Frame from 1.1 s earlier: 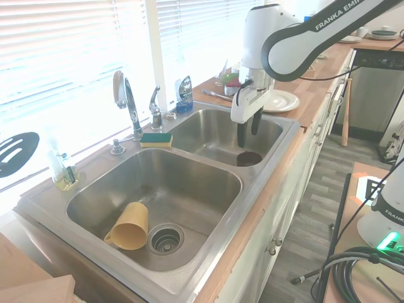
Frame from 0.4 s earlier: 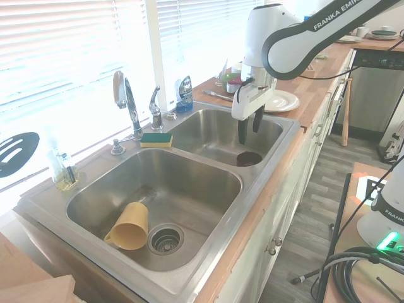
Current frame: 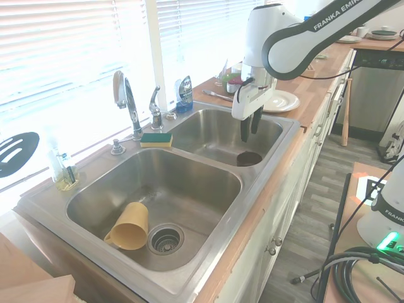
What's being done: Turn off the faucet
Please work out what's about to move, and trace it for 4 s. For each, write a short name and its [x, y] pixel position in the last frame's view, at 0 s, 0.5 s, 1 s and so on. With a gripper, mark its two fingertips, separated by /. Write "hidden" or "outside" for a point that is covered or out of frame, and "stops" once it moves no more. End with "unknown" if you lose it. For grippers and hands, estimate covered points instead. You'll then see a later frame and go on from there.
chrome faucet lever handle: [155, 101] [155, 101] [155, 101] [155, 101] [155, 102] [157, 103] [162, 107] stops
robot gripper with black fingers: [244, 141]/[254, 133] [219, 124]/[223, 121] [180, 104]/[182, 103] [157, 90]/[159, 90] [155, 92]/[157, 91] [156, 98]/[158, 97] [164, 104]/[166, 104] [185, 115]/[188, 114] [207, 128]/[210, 128]

